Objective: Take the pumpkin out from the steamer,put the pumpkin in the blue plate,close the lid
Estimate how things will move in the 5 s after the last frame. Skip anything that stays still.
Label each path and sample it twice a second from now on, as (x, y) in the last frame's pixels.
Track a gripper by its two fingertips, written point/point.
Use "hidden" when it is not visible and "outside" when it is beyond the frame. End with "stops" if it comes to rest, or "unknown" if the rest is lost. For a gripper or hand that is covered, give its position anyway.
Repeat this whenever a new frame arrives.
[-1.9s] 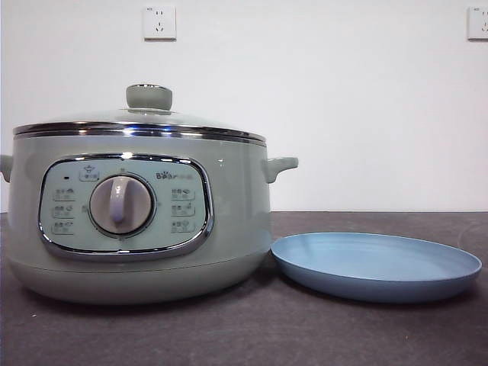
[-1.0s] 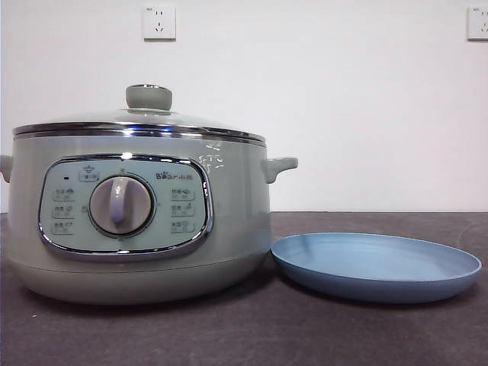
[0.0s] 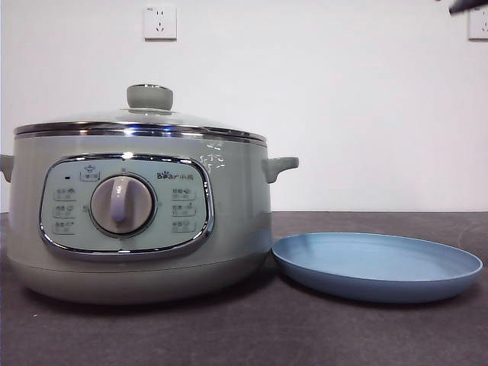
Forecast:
glass steamer lid with knob: (140, 119) (140, 119) (140, 119) (140, 119) (140, 119) (141, 119) (136, 88) (106, 27) hidden hidden hidden
left gripper: outside outside (82, 42)/(128, 9) (122, 88)/(175, 58) (128, 108)/(186, 95) (133, 106)/(178, 99) (127, 69)/(166, 63) outside outside outside outside
right gripper: (437, 0)/(451, 11) (455, 25)/(462, 32) (467, 40)/(469, 45) (467, 40)/(469, 45) (467, 40)/(469, 45) (467, 41)/(469, 46) (438, 17)/(472, 50) (385, 1)/(436, 54) (289, 0)/(344, 48) (167, 52)/(234, 84) (107, 143)/(180, 164)

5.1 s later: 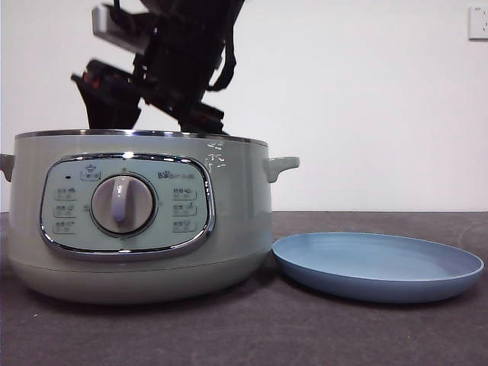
glass steamer lid with knob: hidden hidden hidden (77, 1) (75, 2) (78, 2) (78, 10) (110, 47) (134, 105) (143, 120) (143, 120)
small orange pumpkin: hidden hidden (321, 47) (368, 128) (374, 243) (389, 245) (393, 246) stops
left gripper: outside outside outside outside outside outside outside outside (132, 83)/(172, 85) (136, 104)/(177, 100) (136, 96)/(186, 84)
right gripper: (103, 162)/(177, 181) (117, 199)/(178, 206) (288, 54)/(354, 51) (328, 137)/(403, 129) (333, 252)/(409, 240) (338, 253)/(420, 241) (342, 140)/(417, 148) (360, 35)/(432, 61) (368, 36)/(442, 59) stops

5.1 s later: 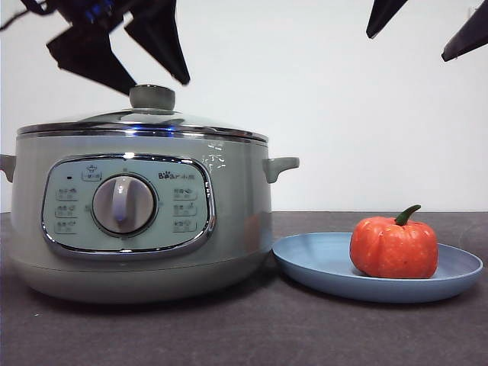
left gripper: (136, 95)/(187, 82) outside (54, 9)/(64, 1) (32, 27)/(38, 19) (24, 35)/(30, 28) (14, 37)/(20, 30) outside outside outside outside outside
right gripper: (371, 37)/(445, 59) (391, 40)/(436, 54) (458, 27)/(461, 31) (470, 40)/(474, 47) (473, 45)/(477, 52) stops

